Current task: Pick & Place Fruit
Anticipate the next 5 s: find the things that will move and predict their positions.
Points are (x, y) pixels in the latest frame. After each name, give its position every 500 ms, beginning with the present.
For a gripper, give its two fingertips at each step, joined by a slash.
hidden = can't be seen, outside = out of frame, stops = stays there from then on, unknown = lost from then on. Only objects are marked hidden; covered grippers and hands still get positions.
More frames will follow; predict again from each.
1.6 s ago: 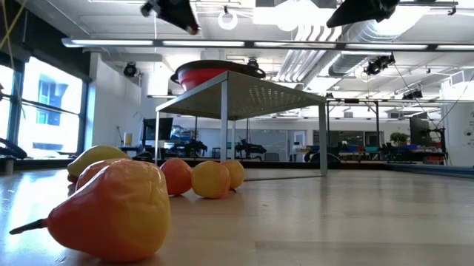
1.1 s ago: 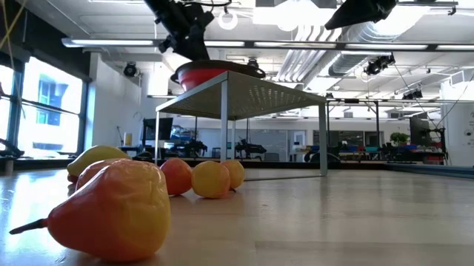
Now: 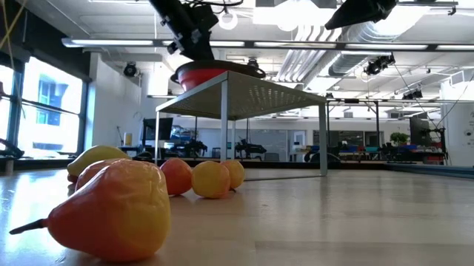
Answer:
robot's left gripper: (210, 68)/(214, 67) (208, 46)/(209, 44) (171, 35)/(172, 32) outside outside outside outside outside outside outside outside

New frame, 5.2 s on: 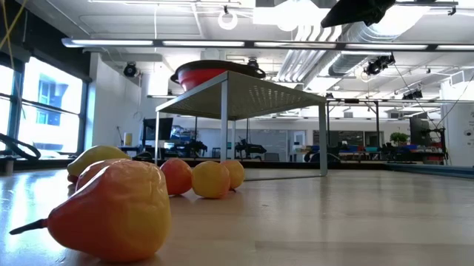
robot's left gripper: outside outside outside outside outside outside outside outside outside outside (130, 44)/(135, 40)

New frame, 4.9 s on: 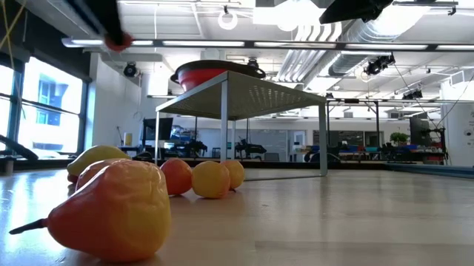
small red-orange fruit: (118, 41) (151, 41) (184, 41) (188, 52) hidden hidden hidden hidden hidden hidden hidden
robot's left gripper: (115, 50)/(120, 46) (159, 33)/(167, 31) (181, 47)/(189, 46) (185, 58)/(193, 57) (197, 78)/(205, 76) (200, 89)/(208, 88) (203, 84)/(211, 82) (205, 83)/(213, 81) (202, 81)/(216, 79) (196, 71)/(210, 67) (203, 70)/(219, 61)
robot's right gripper: (320, 22)/(320, 22) (320, 22)/(320, 22) (311, 29)/(311, 29) (310, 35)/(310, 35) stops

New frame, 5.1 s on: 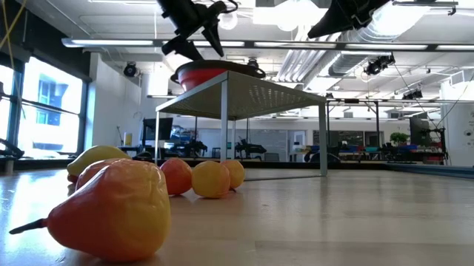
robot's left gripper: (206, 68)/(221, 59) (205, 67)/(219, 60) (205, 67)/(218, 61) (229, 51)/(236, 44) (213, 6)/outside (171, 2)/outside outside (156, 26)/(134, 7) (155, 30)/(133, 9) (156, 32)/(136, 11) (157, 33)/(139, 14)
robot's right gripper: (309, 37)/(309, 37) (309, 37)/(309, 37) (309, 37)/(309, 37) (308, 35)/(308, 35) (304, 29)/(304, 29) (298, 41)/(298, 41) (287, 36)/(287, 36) (300, 23)/(300, 23) (313, 11)/(313, 11) (310, 8)/(310, 8) (310, 8)/(310, 8)

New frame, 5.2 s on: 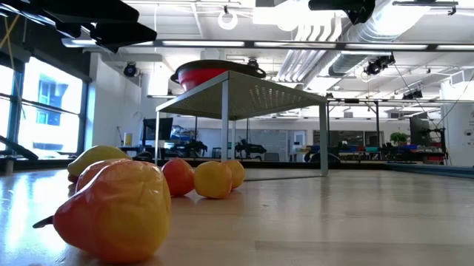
robot's left gripper: (157, 33)/(139, 14) (152, 30)/(128, 0) (150, 30)/outside (146, 28)/outside (147, 26)/outside (145, 25)/outside (133, 41)/(115, 3) (112, 95)/(100, 79) (101, 105)/(84, 87) (103, 103)/(89, 83) (105, 112)/(92, 101)

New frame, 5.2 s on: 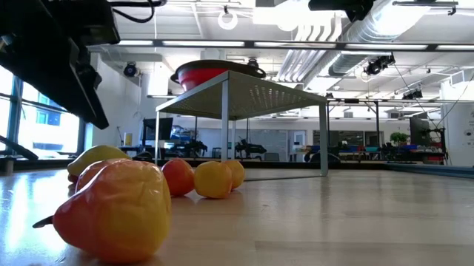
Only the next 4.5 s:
dark red strawberry: (80, 175) (80, 175) (80, 175) (80, 175) (80, 175) (76, 174) (71, 172) (64, 173) stops
robot's left gripper: (106, 125)/(93, 118) (108, 146)/(97, 145) (109, 157)/(98, 160) (111, 155)/(101, 158) (116, 152)/(107, 156) (111, 171)/(102, 181) (110, 173)/(103, 182) (107, 176)/(100, 183) stops

